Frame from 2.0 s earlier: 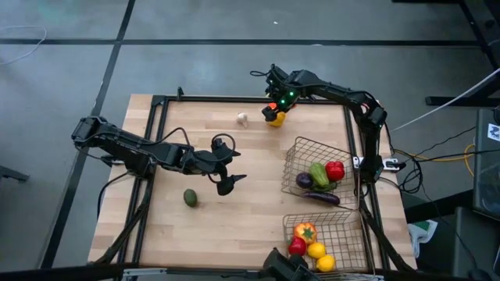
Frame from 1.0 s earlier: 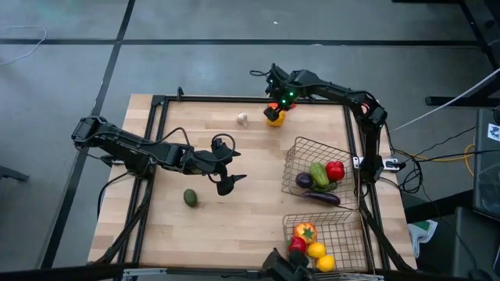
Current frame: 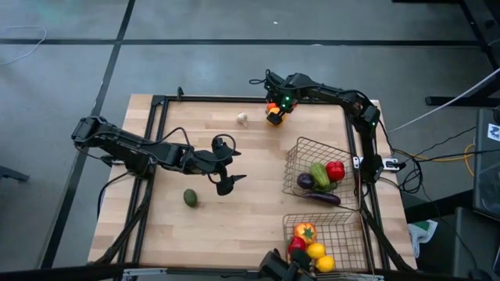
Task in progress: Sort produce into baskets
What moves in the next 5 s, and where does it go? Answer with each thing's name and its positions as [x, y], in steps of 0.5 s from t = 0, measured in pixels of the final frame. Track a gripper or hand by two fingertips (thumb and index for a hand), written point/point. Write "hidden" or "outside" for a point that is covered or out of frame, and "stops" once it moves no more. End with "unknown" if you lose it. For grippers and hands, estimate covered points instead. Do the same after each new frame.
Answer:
robot's right gripper: [275, 122]/[286, 110] [267, 114]/[281, 104] [258, 106]/[273, 98] [260, 106]/[276, 101] [255, 105]/[268, 98] [273, 116]/[283, 103] [274, 119]/[283, 106] [273, 123]/[282, 110] [273, 123]/[282, 110] [273, 120]/[279, 111] [277, 122]/[283, 114]

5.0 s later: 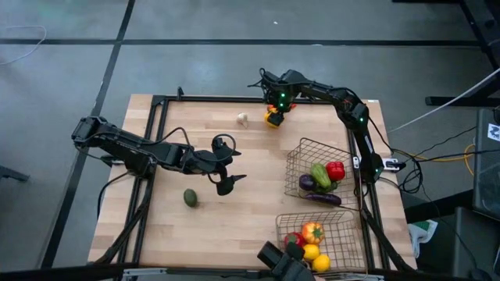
hand on the right: outside outside outside outside outside outside outside [290, 277]/[296, 266] [287, 277]/[292, 264] [284, 276]/[289, 263] [279, 278]/[285, 266]
robot's right gripper: [277, 122]/[283, 114] [280, 125]/[286, 117] [280, 128]/[285, 119] [270, 114]/[276, 105] [265, 112]/[271, 103] [266, 113]/[272, 105] [265, 117]/[270, 107] [271, 118]/[276, 108] [263, 116]/[268, 106] [262, 115]/[269, 106] [255, 107]/[264, 100]

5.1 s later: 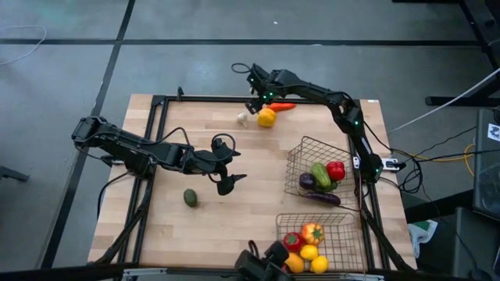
wire basket with vegetables: [323, 173] [324, 173] [324, 173] [324, 173] [324, 173] [322, 174] [321, 174] [312, 176] stops
hand on the right: [279, 278]/[284, 267] [286, 279]/[291, 272] [285, 279]/[290, 268] [284, 278]/[289, 265] [284, 277]/[289, 262] [289, 276]/[295, 262] [295, 274]/[300, 262] [314, 269]/[323, 256] [324, 262]/[332, 249] [305, 263]/[308, 249] [301, 267]/[301, 254]
robot's right gripper: [255, 107]/[265, 100] [263, 115]/[272, 108] [268, 115]/[275, 106] [270, 120]/[273, 109] [269, 124]/[271, 112] [270, 128]/[270, 117] [270, 116]/[271, 105] [284, 94]/[287, 81] [280, 86]/[285, 77] [271, 108]/[275, 100] [270, 114]/[274, 104]

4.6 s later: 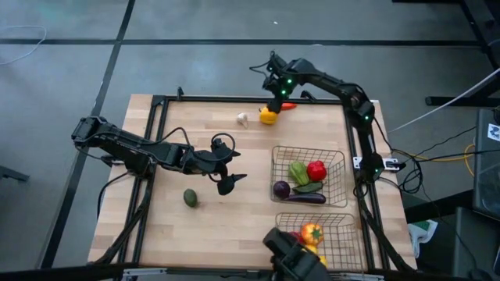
hand on the right: [301, 263]/[302, 249] [301, 268]/[300, 256] [302, 264]/[299, 251] [303, 259]/[296, 245] [302, 258]/[293, 244] [301, 257]/[290, 243] [299, 256]/[288, 241] [299, 256]/[288, 240] [301, 255]/[291, 241] [302, 256]/[292, 242] [305, 257]/[298, 245]
robot's right gripper: [269, 111]/[274, 103] [269, 115]/[273, 105] [273, 116]/[275, 107] [278, 113]/[276, 102] [280, 116]/[276, 106] [277, 114]/[273, 104] [276, 115]/[271, 104] [274, 114]/[269, 104] [280, 113]/[276, 103] [280, 113]/[276, 105] [286, 110]/[285, 106]

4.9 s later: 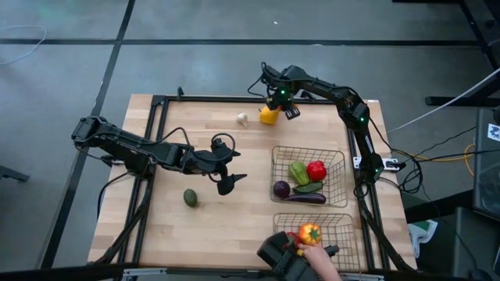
wire basket with fruit: [315, 245] [314, 245] [312, 245] [308, 245] [304, 246] stops
hand on the right: [305, 257]/[298, 245] [305, 256]/[297, 244] [305, 254]/[297, 243] [305, 256]/[298, 245] [305, 258]/[299, 247] [312, 272]/[309, 261] outside outside outside outside outside
robot's left gripper: [241, 155]/[247, 175] [241, 155]/[247, 175] [241, 155]/[247, 175] [241, 155]/[247, 175] [241, 156]/[247, 175] [244, 149]/[251, 167] [248, 121]/[258, 133] [245, 106]/[256, 114] [257, 109]/[268, 115] [257, 105]/[272, 105] [253, 120]/[268, 111]
robot's right gripper: [285, 109]/[283, 104] [287, 110]/[287, 110] [281, 110]/[281, 110] [271, 113]/[271, 113] [268, 108]/[268, 108] [279, 98]/[279, 98] [302, 115]/[302, 115] [313, 120]/[313, 120] [320, 134]/[320, 134] [306, 149]/[306, 149] [295, 155]/[295, 155]

